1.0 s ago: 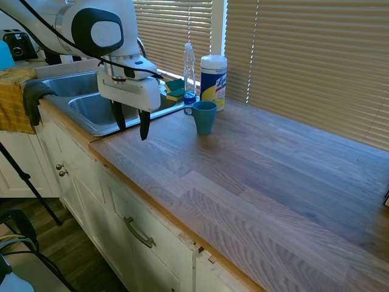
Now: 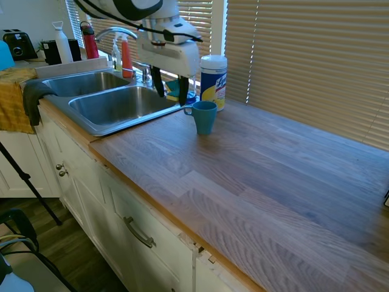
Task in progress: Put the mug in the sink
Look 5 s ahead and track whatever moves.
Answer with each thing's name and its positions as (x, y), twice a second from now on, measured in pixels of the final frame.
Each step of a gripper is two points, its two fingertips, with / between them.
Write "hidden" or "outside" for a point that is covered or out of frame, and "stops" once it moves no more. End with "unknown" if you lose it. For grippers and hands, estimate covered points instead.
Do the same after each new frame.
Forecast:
teal mug: (203, 117) (203, 117) (203, 117) (203, 117) (203, 117) (203, 117) (196, 111) (167, 94) (135, 86) (135, 98) (134, 110)
robot gripper: (162, 97)/(182, 106) (189, 95)/(206, 105) (203, 106)/(217, 116) (205, 119)/(217, 130) (207, 123)/(214, 130) (208, 125)/(211, 128) (201, 119)/(203, 121) (173, 101)/(176, 103) (141, 92)/(144, 94) (140, 103)/(143, 105) (140, 114)/(142, 116)

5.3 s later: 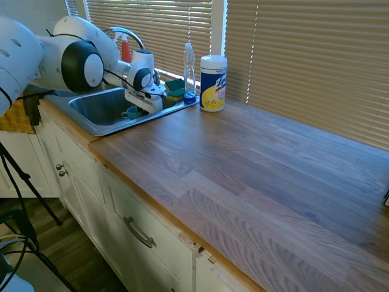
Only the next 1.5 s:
teal mug: (134, 117) (136, 120) (137, 122) (139, 124)
robot gripper: (139, 121)/(142, 123) (140, 121)/(146, 125) (141, 120)/(149, 127) (142, 120)/(153, 128)

